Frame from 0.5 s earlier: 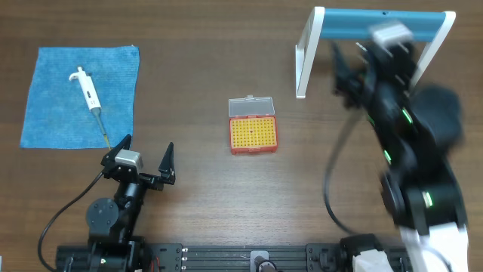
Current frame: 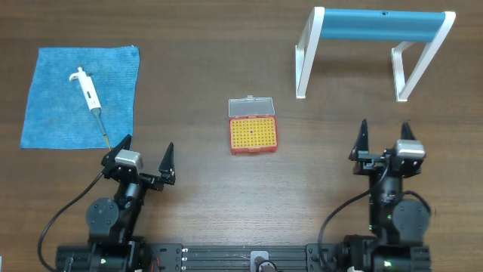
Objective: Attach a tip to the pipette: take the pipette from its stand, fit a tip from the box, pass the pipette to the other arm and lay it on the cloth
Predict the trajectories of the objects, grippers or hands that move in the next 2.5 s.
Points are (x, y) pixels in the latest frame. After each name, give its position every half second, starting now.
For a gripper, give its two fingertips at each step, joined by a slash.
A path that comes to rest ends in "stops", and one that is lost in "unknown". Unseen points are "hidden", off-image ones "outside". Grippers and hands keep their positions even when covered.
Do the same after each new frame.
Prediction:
robot's right gripper: (365, 121)/(401, 123) (350, 138)/(380, 141) (344, 139)/(374, 139) stops

